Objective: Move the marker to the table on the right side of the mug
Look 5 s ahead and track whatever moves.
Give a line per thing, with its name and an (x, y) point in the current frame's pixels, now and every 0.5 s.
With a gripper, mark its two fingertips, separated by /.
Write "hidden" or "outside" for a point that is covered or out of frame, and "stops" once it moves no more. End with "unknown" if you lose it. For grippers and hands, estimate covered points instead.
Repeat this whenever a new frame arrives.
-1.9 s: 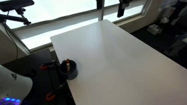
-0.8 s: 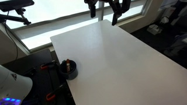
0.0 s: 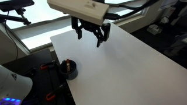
red-capped marker: (68, 66) (68, 66) (68, 66) (68, 66) (68, 66) (68, 66) (68, 66) (68, 66) (68, 66) (69, 67) (74, 68)
gripper: (98, 45)/(81, 39) (96, 45)/(80, 39) (84, 52)/(69, 49) (81, 57)/(65, 54) (81, 57)/(66, 54) (78, 60)/(64, 57) (75, 64)/(61, 61) (74, 65)/(60, 62) (73, 66)/(62, 64) (71, 69)/(60, 67) (67, 71)/(63, 70)

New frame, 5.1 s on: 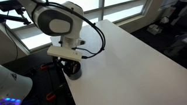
red-capped marker: (75, 68) (72, 67) (72, 66) (71, 68) (70, 70) stops
gripper: (67, 71)/(63, 70) (71, 70)/(62, 69) (76, 65)/(61, 64) (79, 60)/(64, 59) (77, 62)/(62, 60) (73, 65)/(58, 62) (72, 67)/(57, 65) (73, 68)/(57, 66) (74, 66)/(59, 64) (73, 67)/(59, 66) (71, 68)/(63, 67)

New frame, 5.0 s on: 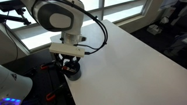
red-capped marker: (70, 70) (72, 69) (73, 69) (77, 70) (79, 70) (78, 71) (75, 72) (74, 72) stops
dark blue mug: (72, 71) (73, 71) (74, 71) (76, 72) stops
gripper: (71, 68)/(63, 67) (71, 66)/(66, 65) (72, 66)/(68, 65) (78, 67)/(73, 66) (81, 68)/(76, 67) (81, 68)/(76, 67) (78, 71)/(73, 69) (78, 71)/(73, 69) (77, 71)/(73, 70) (79, 73)/(66, 70) (79, 72)/(64, 68)

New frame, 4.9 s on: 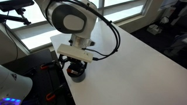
red-capped marker: (73, 72) (74, 72) (75, 71) (75, 71) (76, 71) (81, 73) (83, 71) (85, 68) (83, 66) (82, 63) (88, 56)
dark blue mug: (76, 72) (77, 72) (77, 71) (78, 71) (78, 70) (82, 71) (84, 71) (86, 70) (86, 68) stops
gripper: (79, 72)/(64, 68) (77, 73)/(65, 70) (74, 73)/(68, 71) (73, 73)/(69, 72) (74, 73)/(71, 72) (80, 76)/(78, 75) (81, 76)/(78, 75) (84, 71)/(81, 70) (83, 68)/(80, 67) (79, 66)/(76, 65) (86, 56)/(82, 56)

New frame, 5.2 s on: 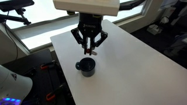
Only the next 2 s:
red-capped marker: (91, 52) (96, 64) (101, 76) (98, 82) (95, 88)
gripper: (91, 54)/(87, 53) (103, 62)/(99, 62) (103, 81)/(100, 80) (99, 88)/(96, 87) (97, 92)/(94, 92)

